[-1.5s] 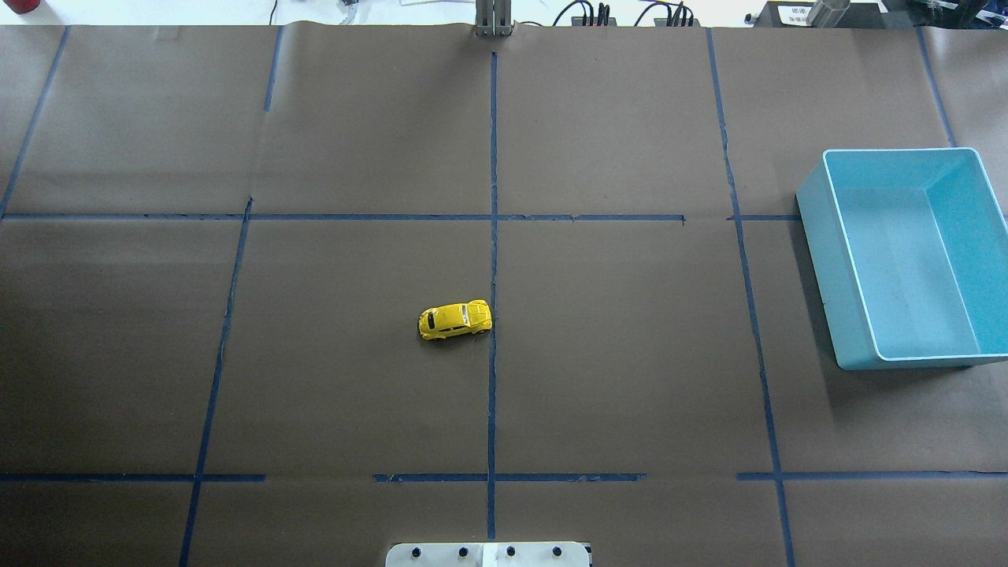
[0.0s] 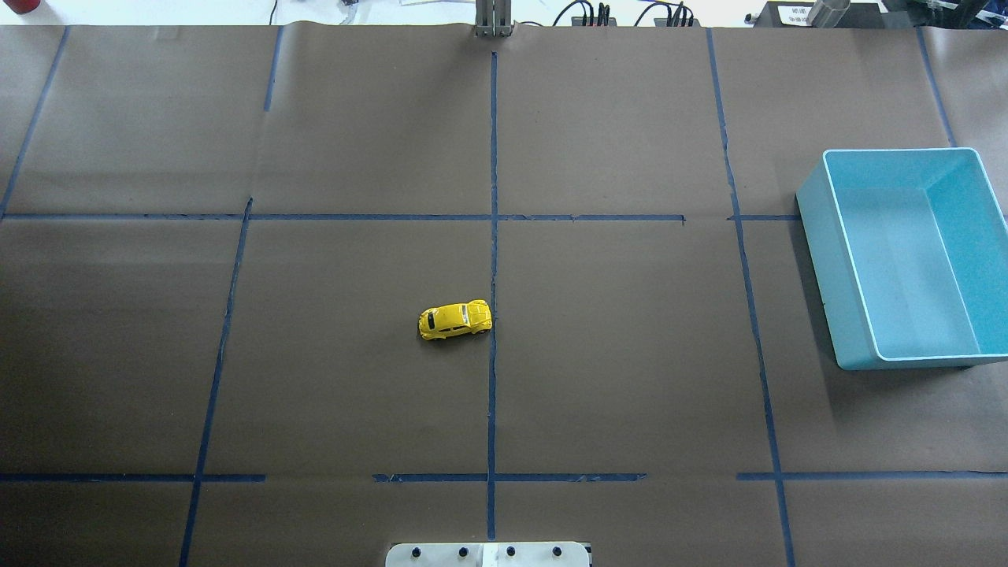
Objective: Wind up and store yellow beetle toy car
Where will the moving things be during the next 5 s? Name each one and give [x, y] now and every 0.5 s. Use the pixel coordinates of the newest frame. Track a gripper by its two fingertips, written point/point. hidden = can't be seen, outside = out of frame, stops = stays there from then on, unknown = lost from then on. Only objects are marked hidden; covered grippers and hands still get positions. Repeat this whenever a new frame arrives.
robot's left gripper: outside outside [113, 193]/[149, 232] [262, 147]/[289, 198] [381, 176]/[405, 232] [449, 238]/[473, 293] [464, 275]/[486, 329] [458, 273]/[474, 328] [462, 272]/[475, 325] [477, 295]/[489, 348] [477, 294]/[487, 349]

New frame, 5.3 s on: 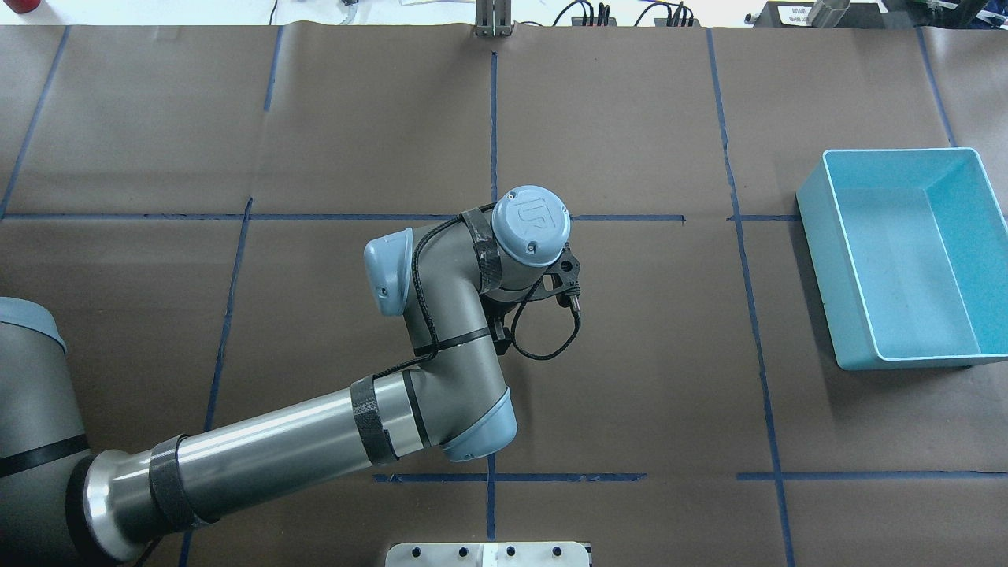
yellow beetle toy car: hidden hidden hidden hidden hidden [510, 313] [508, 317] [506, 320] [499, 324] [486, 328] [459, 335]
robot's left gripper: [474, 290]/[484, 344] [474, 290]/[483, 342] [478, 302]/[484, 334] [487, 306]/[494, 335] [523, 297]/[529, 328] [543, 301]/[544, 333] [542, 302]/[543, 333] [536, 307]/[537, 338] [529, 310]/[530, 341] [509, 314]/[511, 345] [485, 320]/[486, 351]

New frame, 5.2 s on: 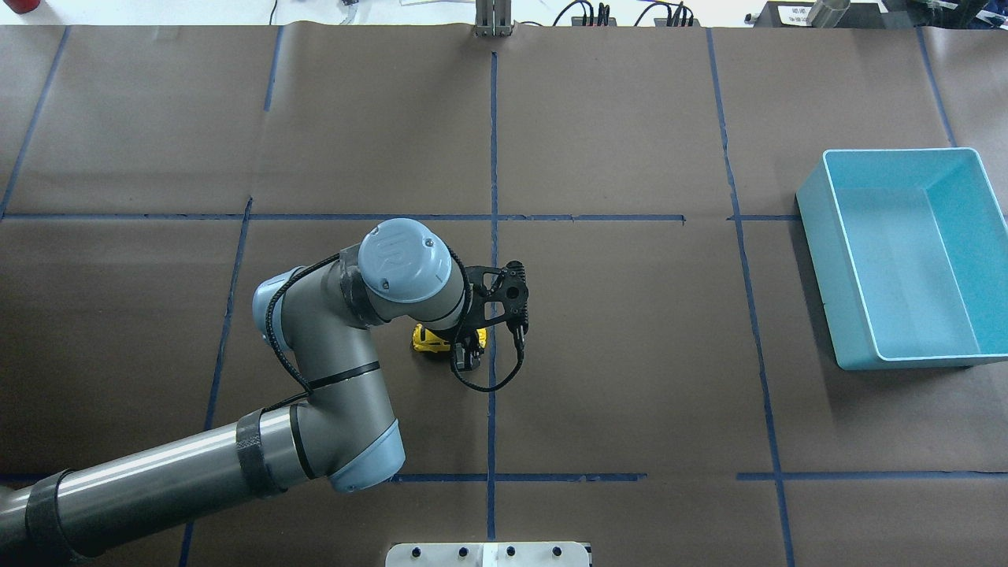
yellow beetle toy car: [450, 337] [433, 339] [405, 337] [488, 335] [748, 329] [786, 327] [799, 326] stops
robot's left gripper: [478, 322]/[478, 353] [455, 326]/[456, 357] [434, 323]/[434, 355] [398, 304]/[398, 357] [358, 284]/[359, 340] [311, 264]/[315, 319] [154, 231]/[169, 284] outside outside outside outside
robot's right gripper: outside outside outside outside outside outside outside outside outside [912, 253]/[942, 202] [873, 287]/[881, 224]

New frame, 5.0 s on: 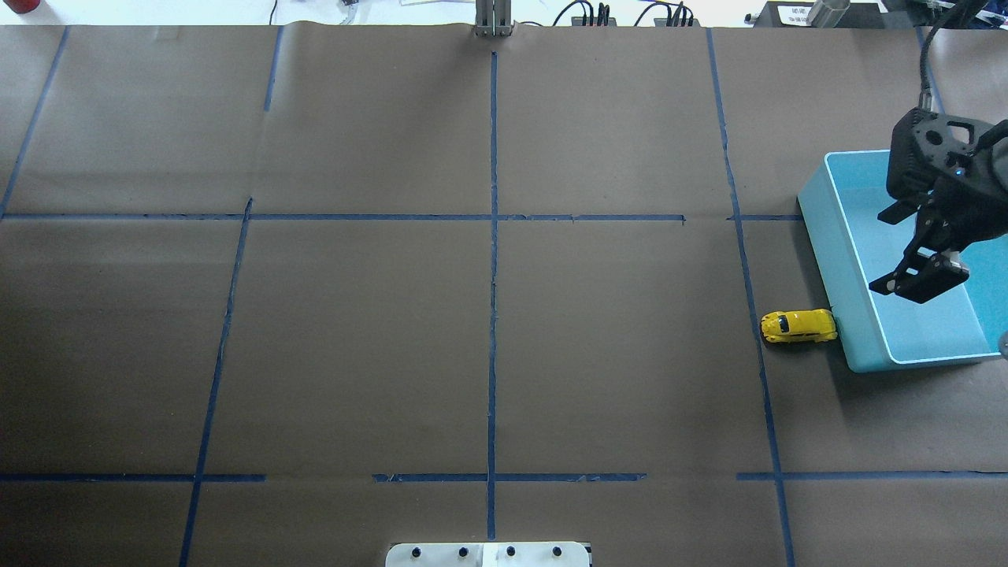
yellow beetle toy car: [799, 326] [799, 326] [799, 326] [799, 326] [799, 326] [799, 326] [799, 328] [799, 330] [804, 325] [822, 307] [839, 289]
robot's right gripper: [873, 287]/[881, 224] [835, 325]/[828, 260] [828, 330]/[814, 269] [825, 338]/[809, 280] [819, 345]/[802, 288] [810, 357]/[791, 301] [808, 365]/[788, 310] [808, 365]/[788, 311] [801, 355]/[789, 322] [803, 339]/[794, 312] [823, 313]/[815, 283]

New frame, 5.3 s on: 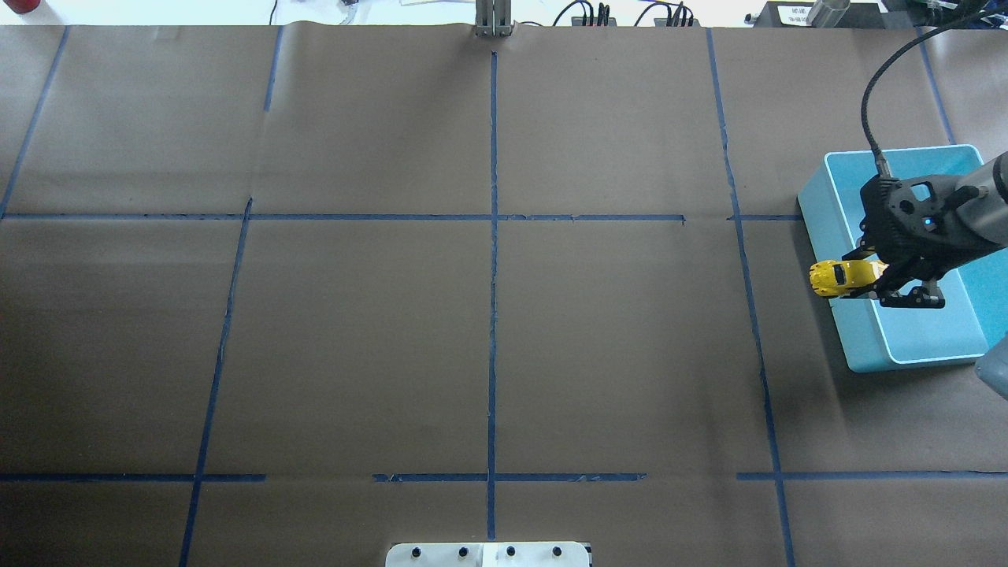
yellow beetle toy car: [851, 277] [915, 278] [948, 281] [921, 284] [896, 283] [888, 282] stops
robot's right gripper: [851, 296]/[843, 265] [935, 291]/[924, 261] [953, 294]/[942, 266] [914, 302]/[907, 275] [892, 292]/[884, 265] [903, 297]/[888, 245] [972, 271]/[966, 214] outside outside outside outside

